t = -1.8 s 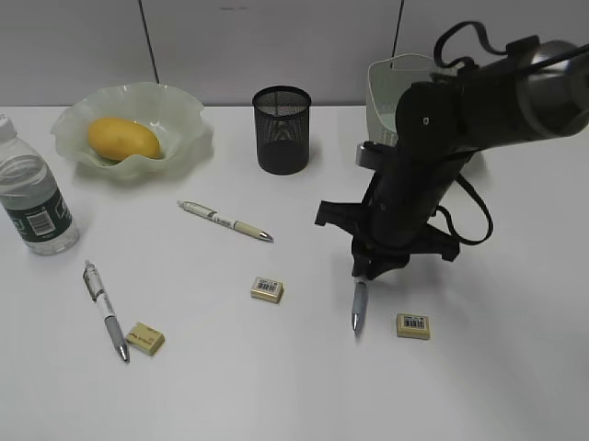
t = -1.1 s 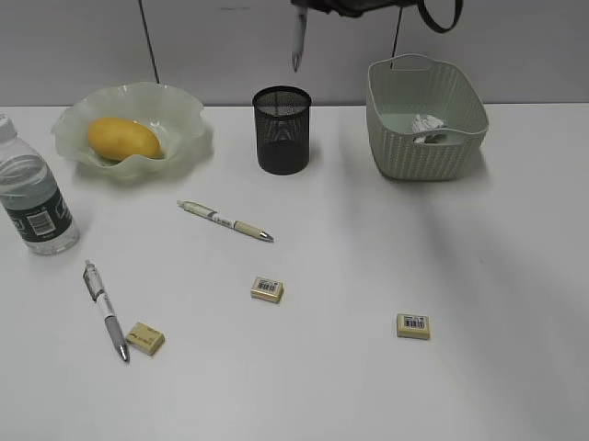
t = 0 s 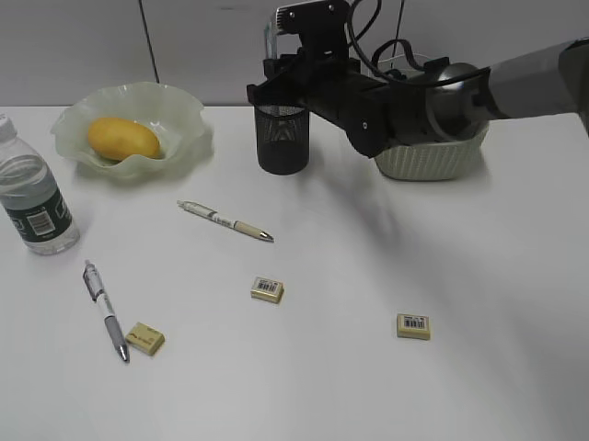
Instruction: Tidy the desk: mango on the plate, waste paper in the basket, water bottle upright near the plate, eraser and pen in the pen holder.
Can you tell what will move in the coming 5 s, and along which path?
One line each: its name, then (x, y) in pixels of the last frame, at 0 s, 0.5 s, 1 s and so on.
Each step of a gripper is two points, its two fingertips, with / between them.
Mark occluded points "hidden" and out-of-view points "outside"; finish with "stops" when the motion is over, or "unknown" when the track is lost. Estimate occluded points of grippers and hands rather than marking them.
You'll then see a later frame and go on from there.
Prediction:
light blue pen: (273, 78) (280, 95) (287, 113) stops
robot's left gripper: outside outside outside outside outside outside outside outside outside outside/(43, 255) (45, 293)/(93, 267)
robot's right gripper: (270, 72)/(285, 68) (265, 37)/(308, 24) (345, 153)/(386, 136) (422, 165)/(467, 140) (557, 270)/outside outside outside outside outside stops

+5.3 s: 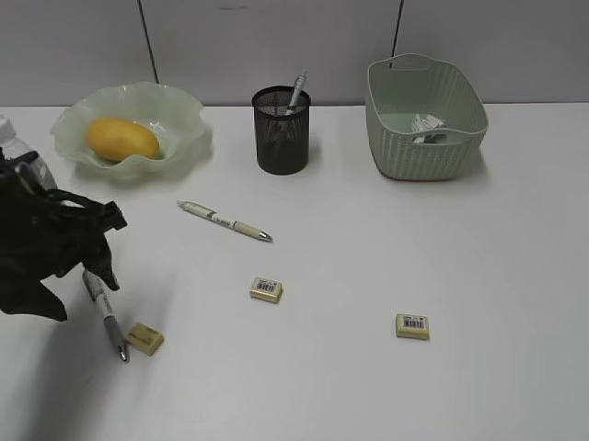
grey and white pen: (106, 311) (106, 311) (106, 311) (102, 311) (124, 206) (155, 134) (198, 105) (240, 76) (270, 70) (280, 98) (289, 121)
robot's left gripper: (57, 305)/(103, 280) (74, 305)/(114, 284) (79, 311)/(108, 297) (90, 308)/(99, 304) (109, 236)/(117, 229) (137, 36)/(143, 29) outside (270, 14)/(277, 12) (271, 67)/(278, 68) (269, 56)/(294, 58) (202, 23)/(235, 26)

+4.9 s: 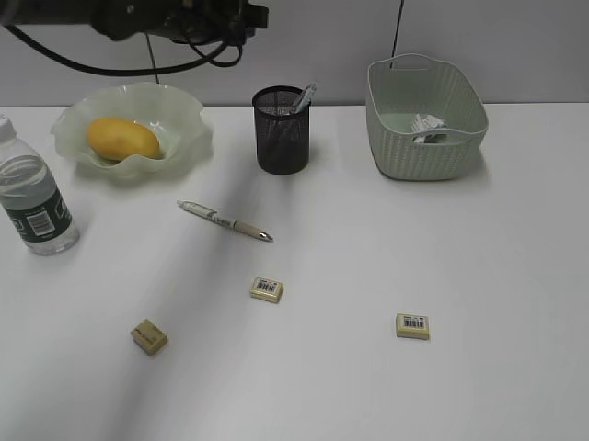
robot's left gripper: (219, 21)/(251, 23) (151, 129)/(187, 137) (137, 79)/(175, 84) (123, 107)/(158, 116) outside outside stops
robot's right gripper: outside outside outside outside outside outside outside outside outside (556, 194)/outside (329, 189)/(367, 160)

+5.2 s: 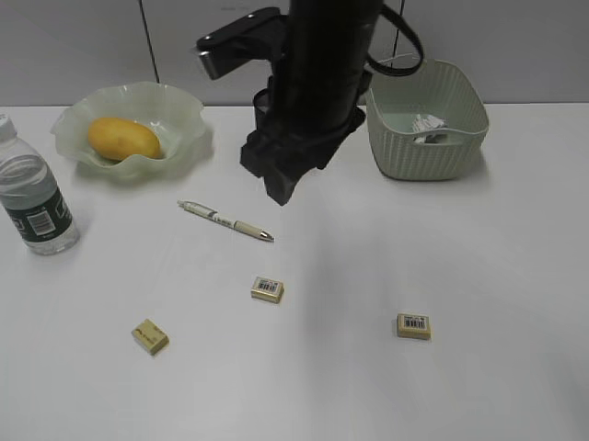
beige pen: (225, 221) (225, 221) (225, 221) (225, 221) (224, 222) (223, 223) (215, 198) (219, 78) hidden (309, 3) (335, 2)
robot's right gripper: (285, 189)/(319, 160) (241, 183)/(273, 156) (218, 193)/(240, 173) (209, 217)/(222, 203) (208, 226)/(219, 212) (214, 223)/(219, 217) (206, 197)/(211, 191) (220, 67)/(227, 62) outside outside outside

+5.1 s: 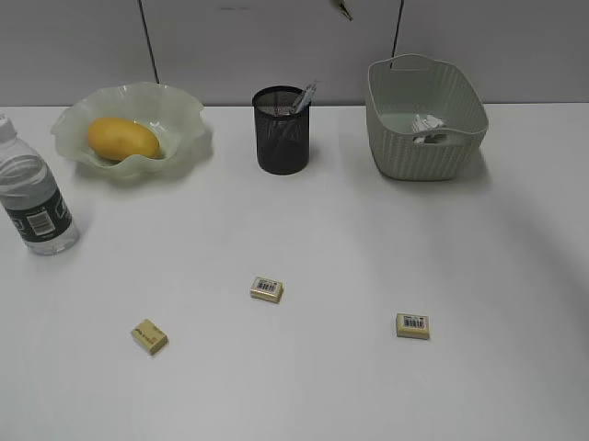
beige pen: (339, 2) (333, 6) (309, 19) (290, 37) (278, 49) (278, 76) (279, 103) (279, 114) stops
robot's right gripper: outside outside outside (286, 23)/(294, 22) (275, 37)/(283, 36) (269, 54)/(286, 52) (260, 53)/(287, 48) (323, 114)/(349, 101) (390, 159)/(417, 142) (503, 191)/(534, 167) outside

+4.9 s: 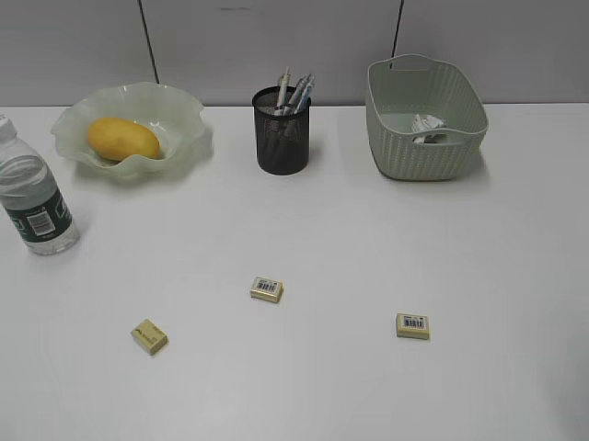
robot's left gripper: outside outside outside outside (2, 267)/(54, 293) (62, 317)/(121, 323) (100, 314)/(154, 319) (115, 300)/(160, 327) (118, 319)/(158, 348) (130, 320)/(163, 343) (131, 324)/(151, 339)

